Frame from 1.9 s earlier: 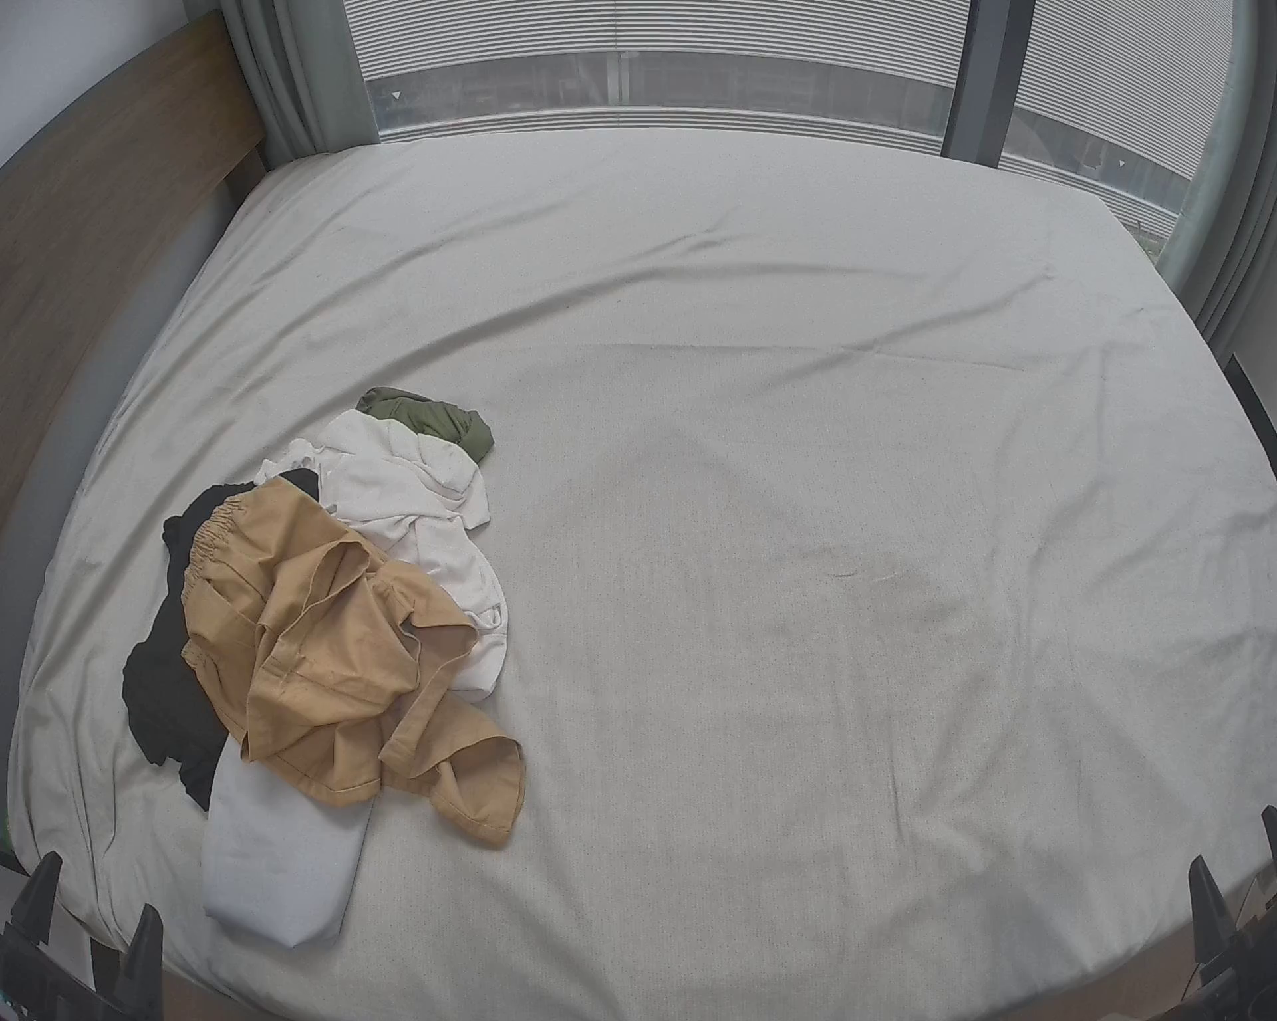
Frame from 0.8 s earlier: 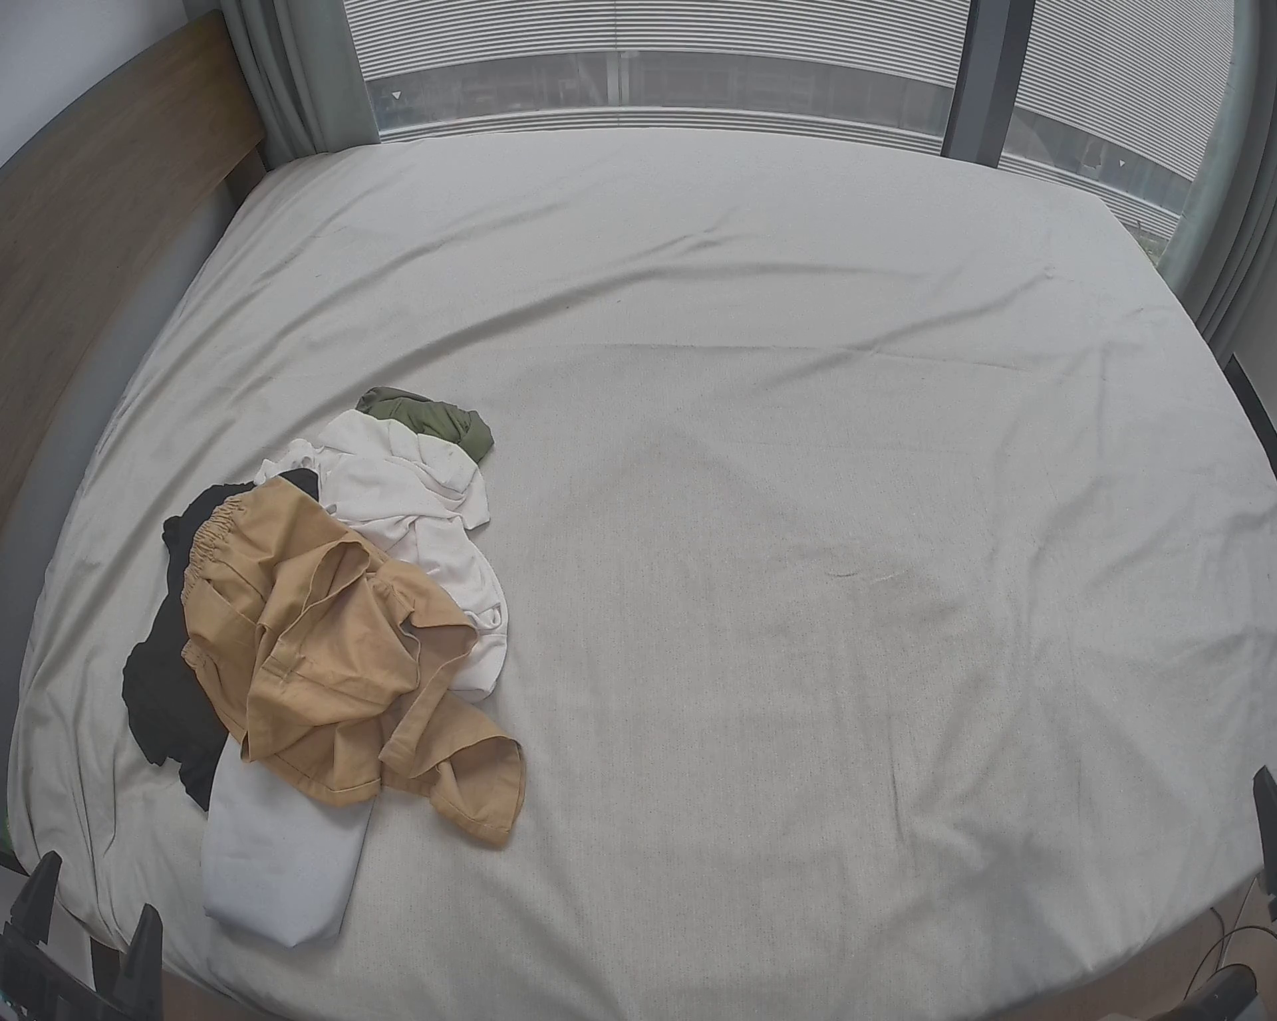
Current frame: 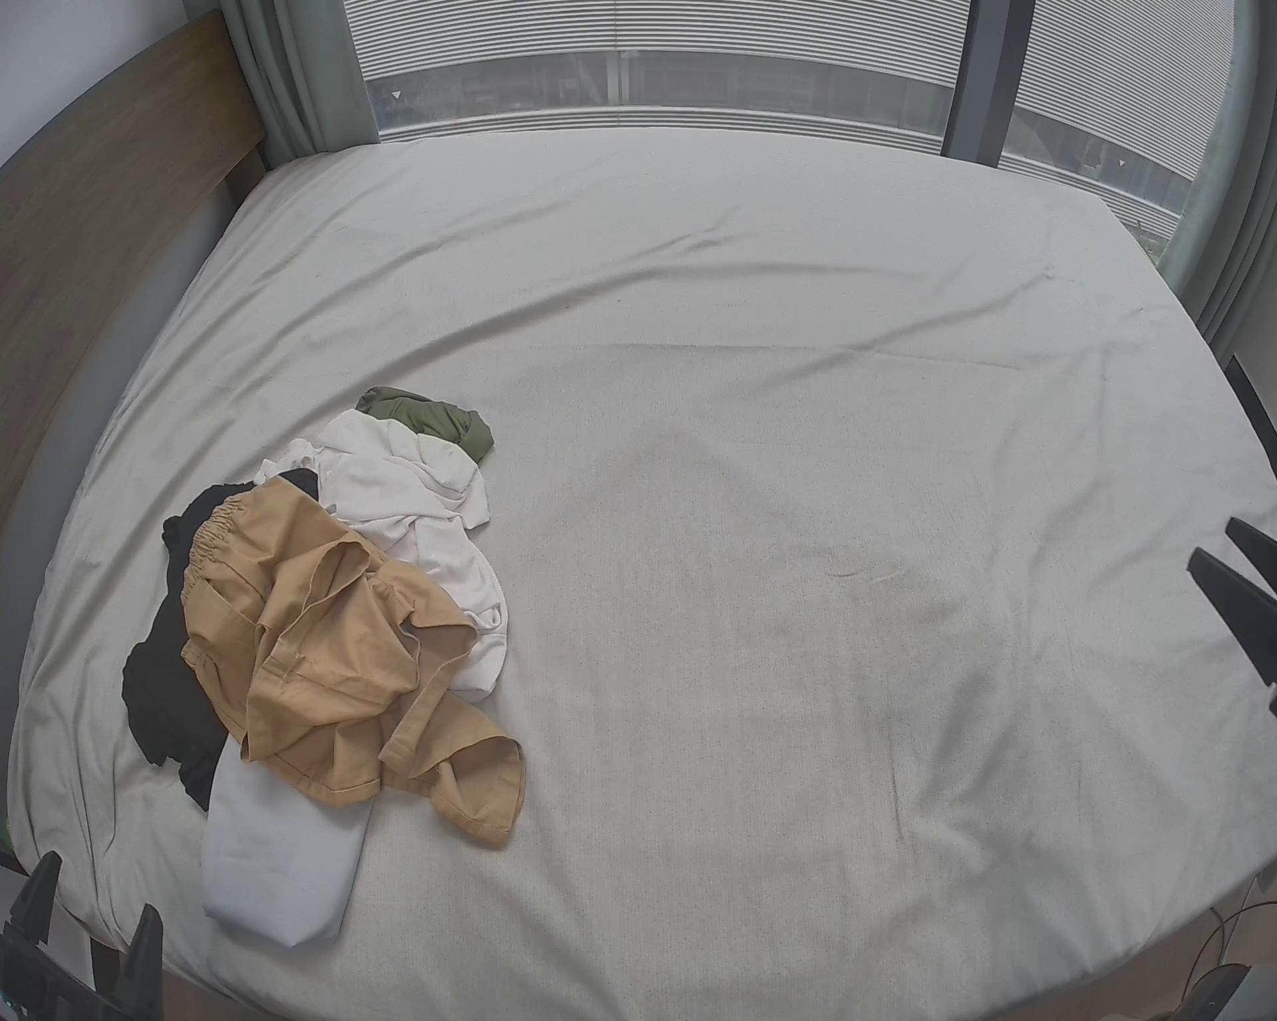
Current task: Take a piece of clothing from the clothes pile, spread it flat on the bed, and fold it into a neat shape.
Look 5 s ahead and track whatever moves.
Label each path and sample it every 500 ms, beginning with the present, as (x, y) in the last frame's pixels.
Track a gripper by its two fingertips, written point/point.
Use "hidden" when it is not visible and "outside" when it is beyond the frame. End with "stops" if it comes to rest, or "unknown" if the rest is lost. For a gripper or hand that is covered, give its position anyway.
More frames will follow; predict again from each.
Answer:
robot's right gripper: (1194, 535)/(1227, 510) (1038, 521)/(1087, 508) (839, 577)/(921, 553) (687, 647)/(788, 610) (596, 689)/(700, 646) (520, 752)/(622, 708) (490, 792)/(587, 748) (475, 817)/(567, 774) (454, 832)/(546, 798) (434, 835)/(525, 806) (427, 816)/(515, 794)

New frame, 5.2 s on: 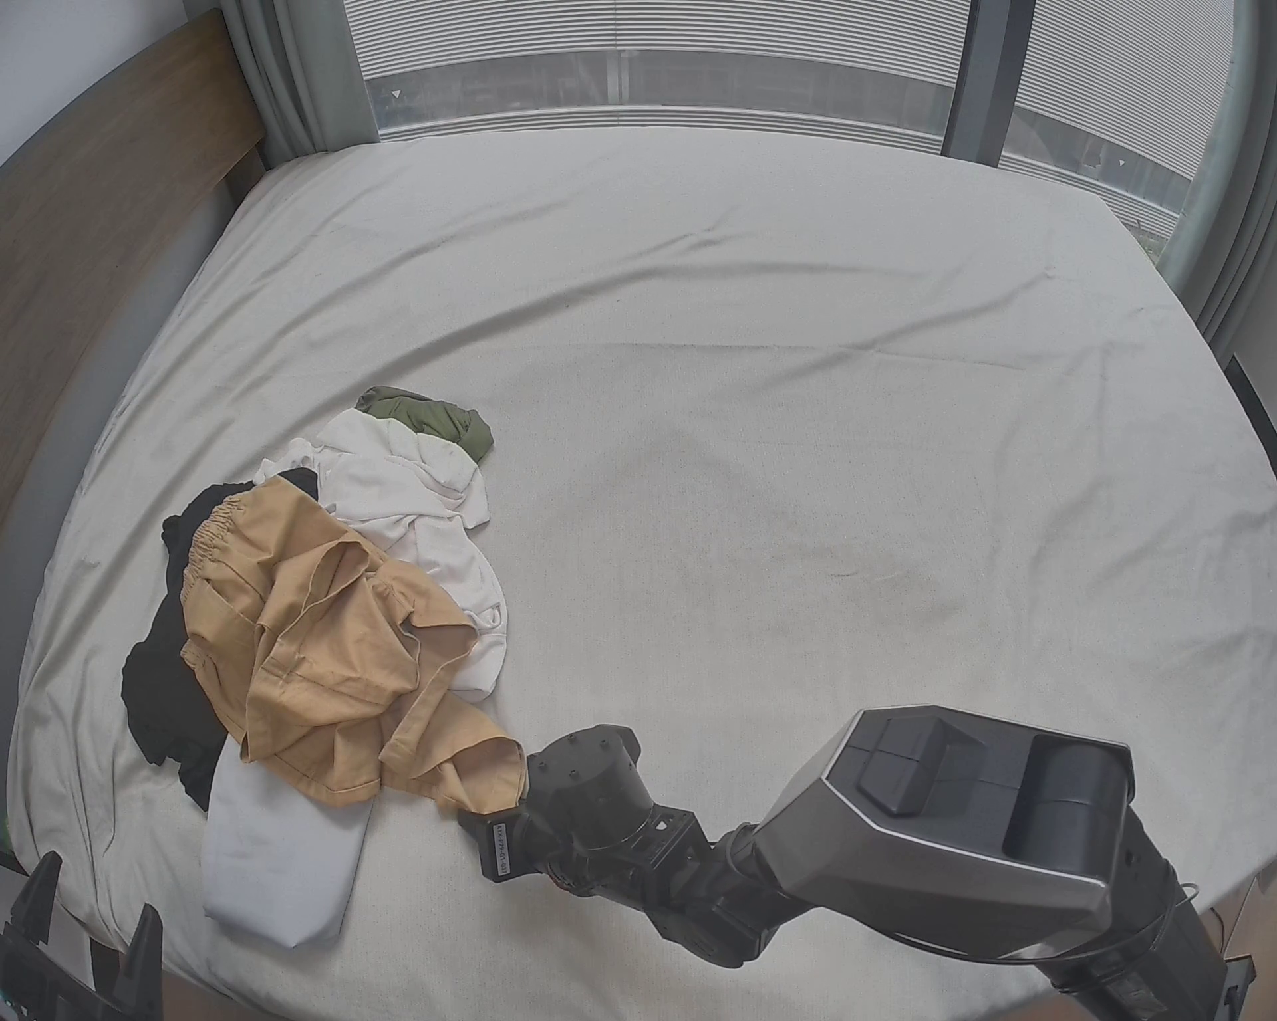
tan shorts: (339, 656) (349, 661) (373, 671) (415, 680) (467, 701) (520, 725) (574, 749) (620, 768) (654, 778) (680, 786) (704, 794)
robot's right gripper: (467, 804)/(495, 798) (516, 806)/(522, 805) (584, 814)/(589, 812) (666, 820)/(671, 819) (738, 816)/(743, 815) (816, 820)/(821, 819) (875, 827)/(880, 826) (919, 825)/(924, 825) (950, 839)/(954, 838) (976, 835)/(980, 834) (995, 856)/(1000, 855)

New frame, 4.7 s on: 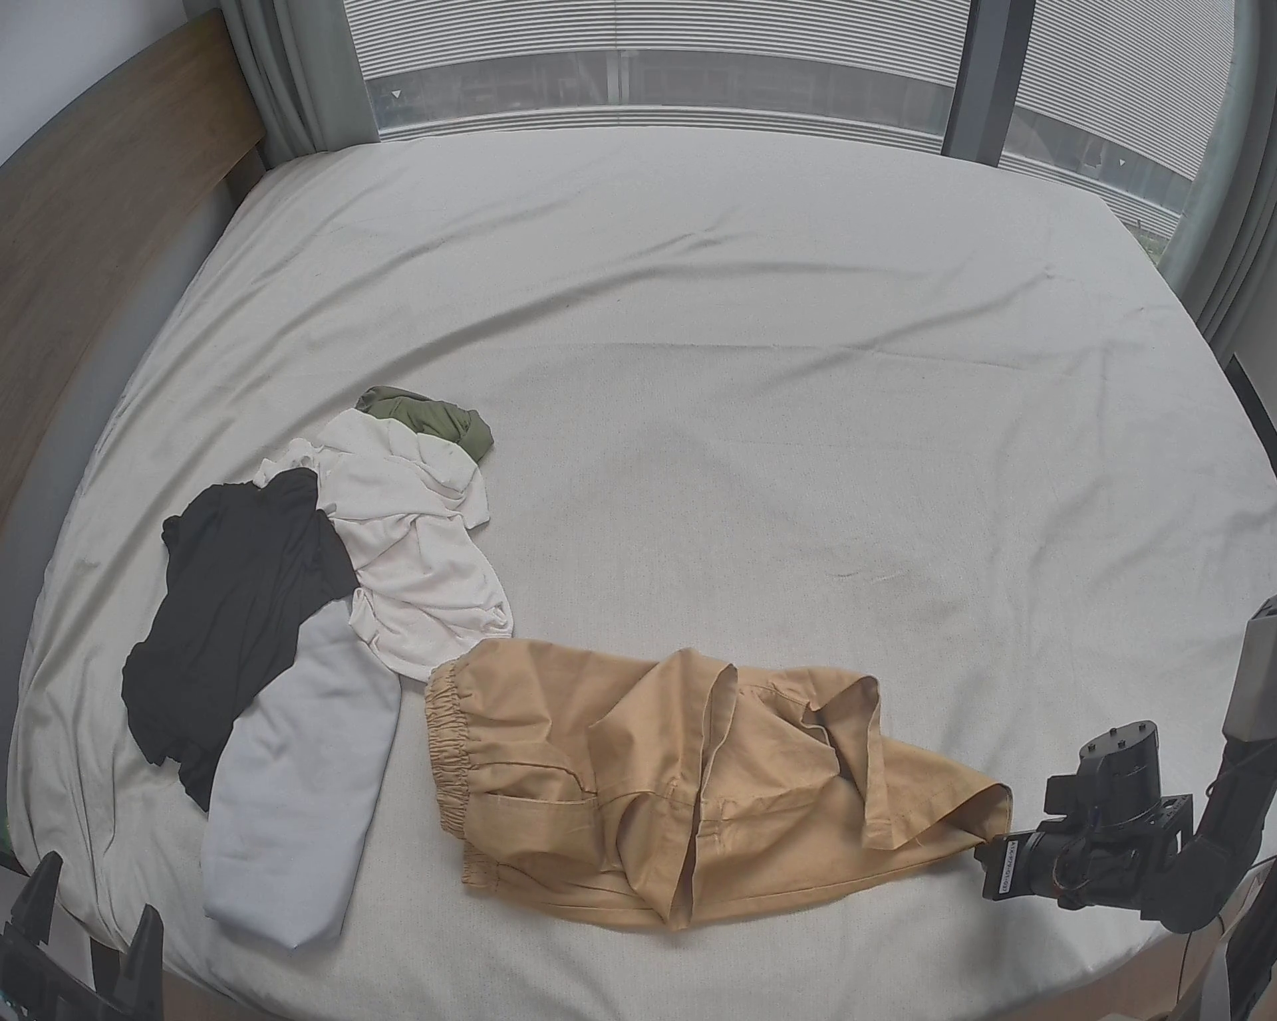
tan shorts: (690, 790) (712, 798) stops
robot's right gripper: (983, 849)/(987, 848) (1000, 859)/(1004, 858) (1001, 857)/(1007, 856) (963, 822)/(1042, 812) (916, 775)/(993, 744) (849, 726)/(919, 686) (770, 737)/(845, 696) (704, 737)/(785, 700) (666, 741)/(747, 707) (662, 734)/(741, 705) (712, 720)/(716, 719)

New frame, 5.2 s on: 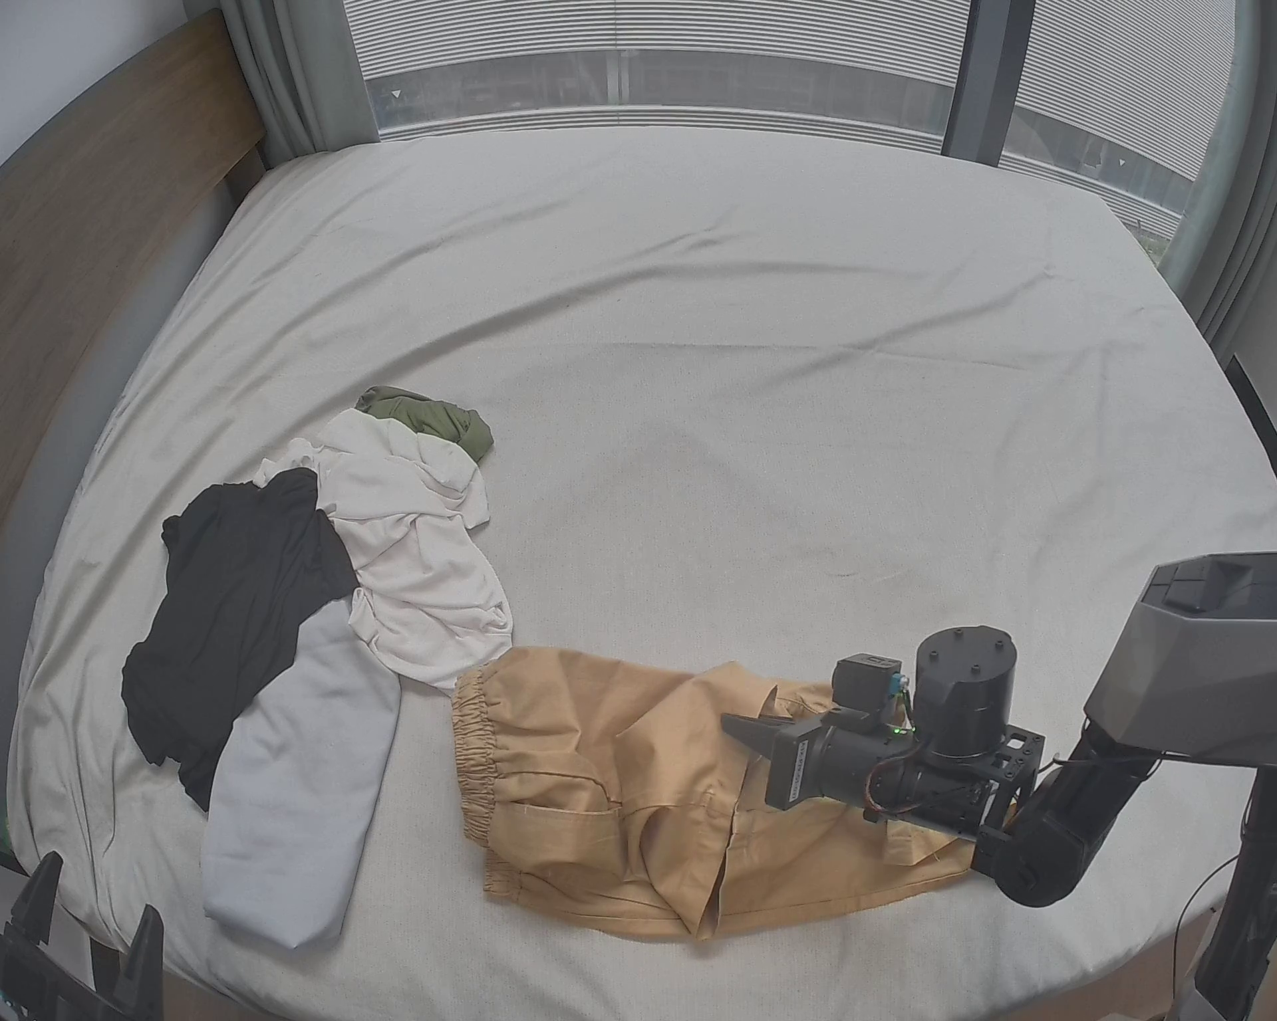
robot's right gripper: (728, 712)/(732, 711) (786, 733)/(788, 732) (770, 749)/(775, 746) (705, 811)/(765, 773) (679, 854)/(741, 808) (644, 865)/(708, 816) (615, 864)/(684, 814) (644, 840)/(650, 835) (682, 812)/(686, 810) (749, 751)/(752, 749) (826, 696)/(829, 694)

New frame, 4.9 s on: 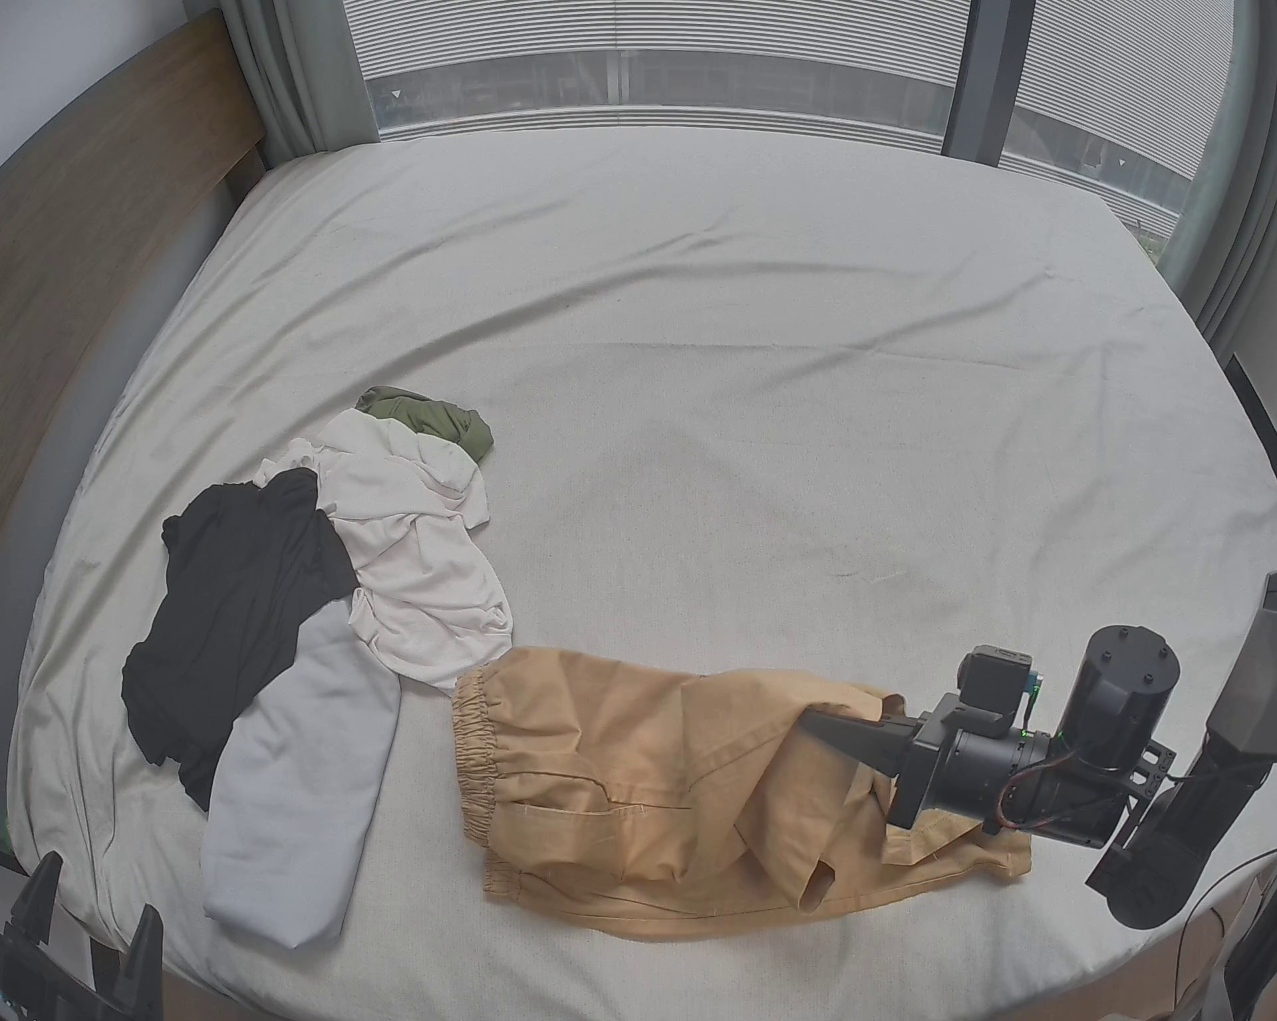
tan shorts: (718, 796) (722, 789) (727, 783) (729, 781) (727, 785) (726, 785) (729, 781) (731, 777) (735, 771) stops
robot's left gripper: (58, 853)/(148, 907) (58, 854)/(148, 907) (59, 853)/(150, 908) (59, 854)/(151, 909) (27, 827)/(114, 884) outside/(45, 780) (84, 500)/(146, 521) (233, 489)/(315, 496) (293, 586)/(374, 606) (334, 656)/(407, 676) (367, 709)/(441, 730)
robot's right gripper: (811, 705)/(814, 703) (881, 665)/(883, 664) (922, 631)/(924, 630) (927, 622)/(929, 621) (914, 653)/(916, 652) (919, 649)/(921, 647) (934, 625)/(936, 624) (952, 622)/(954, 622) (983, 596)/(985, 596) stops

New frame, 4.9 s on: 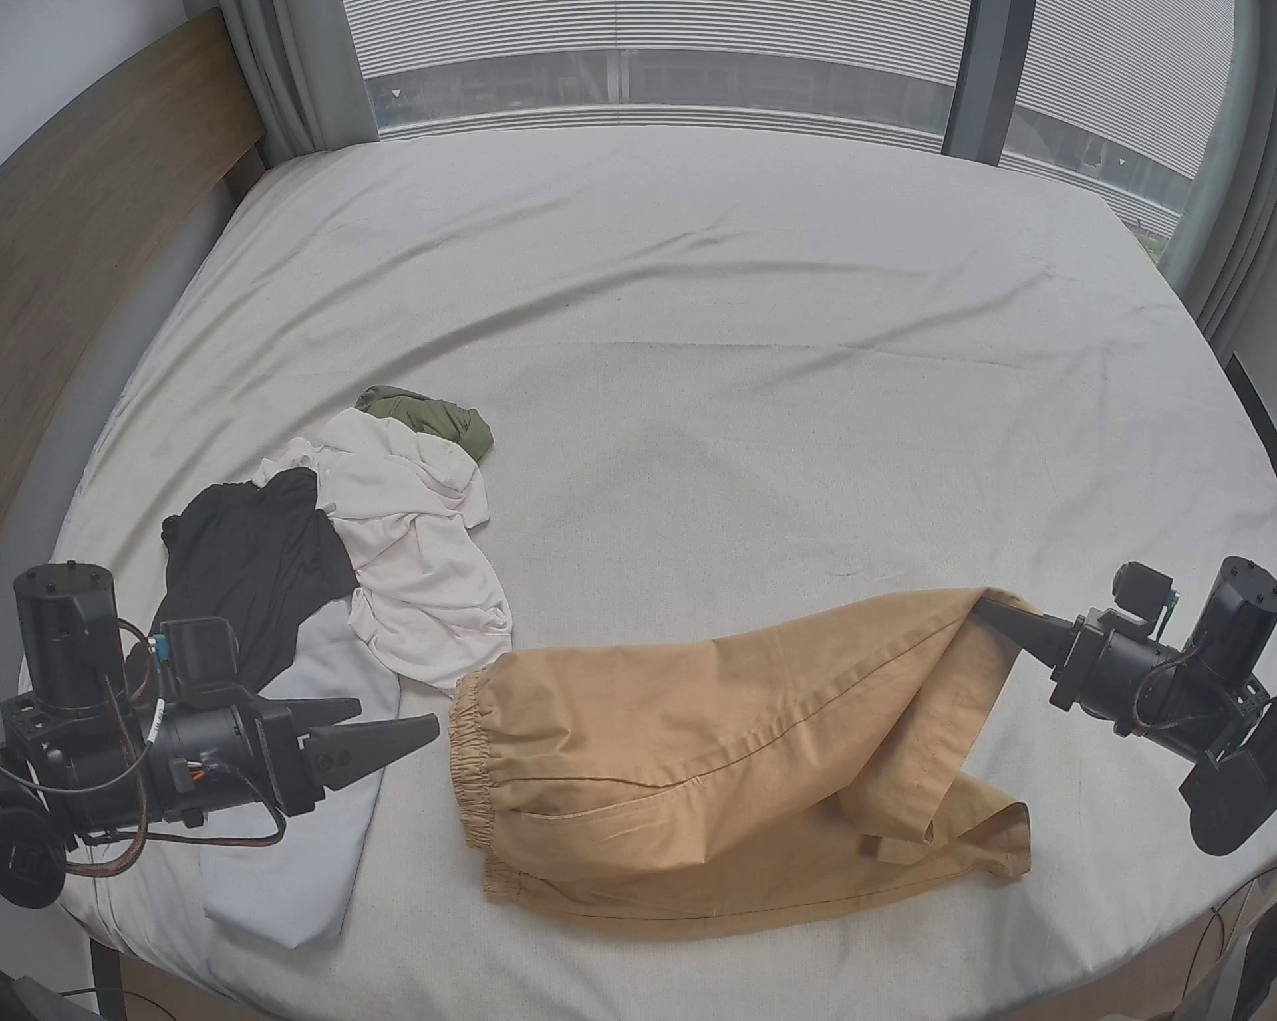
tan shorts: (736, 768) (736, 768) (736, 768) (737, 768) (739, 768) (743, 770) (746, 770) (749, 769) (751, 764) (752, 755) (752, 744)
robot's left gripper: (361, 704)/(434, 725) (392, 735)/(466, 754) (418, 771)/(491, 786) (443, 768)/(515, 785) (494, 774)/(561, 788) (522, 803)/(591, 822) (539, 804)/(584, 818) (558, 809)/(562, 810) (556, 758)/(560, 760) (553, 712)/(557, 713) (529, 667)/(533, 668)
robot's right gripper: (981, 597)/(982, 596) (981, 596)/(983, 595) (981, 595)/(982, 595) (981, 595)/(982, 594) (980, 595)/(982, 594) (980, 595)/(982, 594) (981, 594)/(982, 593) (981, 591)/(983, 591) (986, 585)/(987, 584) (994, 569)/(996, 569) (1011, 556)/(1013, 556)

